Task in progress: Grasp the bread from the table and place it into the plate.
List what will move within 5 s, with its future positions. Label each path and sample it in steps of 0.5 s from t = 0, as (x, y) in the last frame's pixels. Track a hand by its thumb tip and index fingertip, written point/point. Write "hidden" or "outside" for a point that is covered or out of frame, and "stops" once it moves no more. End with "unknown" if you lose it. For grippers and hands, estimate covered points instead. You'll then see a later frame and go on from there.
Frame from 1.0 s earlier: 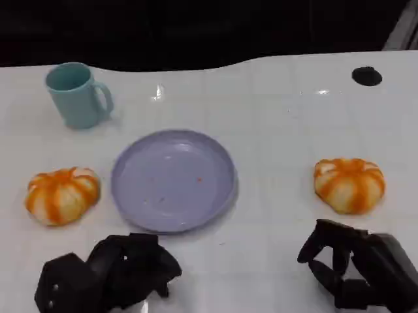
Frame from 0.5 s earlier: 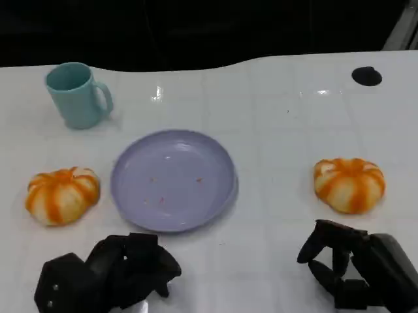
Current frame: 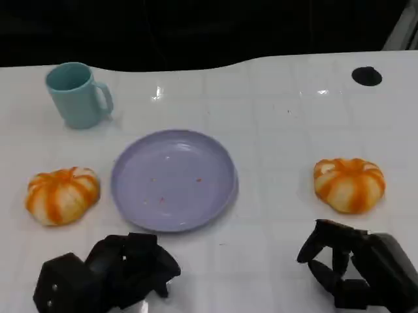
orange striped bread: (349, 185) (349, 185) (349, 185) (349, 185) (349, 185) (349, 185) (351, 184) (337, 175) (301, 169) (257, 167) (213, 166)
right robot hand: (309, 261)/(298, 261) (310, 245)/(295, 222) (318, 230)/(302, 182) (328, 215)/(311, 150) (336, 213)/(316, 148) (341, 215)/(325, 161) (344, 209)/(332, 171) (329, 200)/(322, 166) (294, 195)/(286, 159) (253, 194)/(241, 158) (211, 193)/(196, 156)

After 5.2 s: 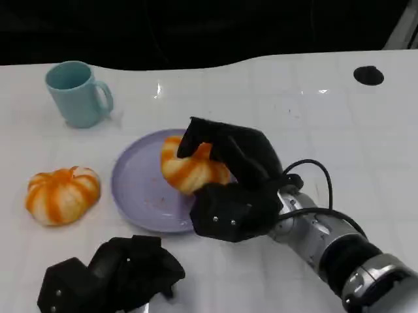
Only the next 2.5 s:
orange striped bread: (195, 165) (178, 189) (174, 196) stops
right robot hand: (195, 192)/(178, 156) (185, 199)/(165, 144) (207, 203)/(191, 134) (253, 218)/(236, 157) (292, 231)/(276, 204) (323, 242)/(307, 242)

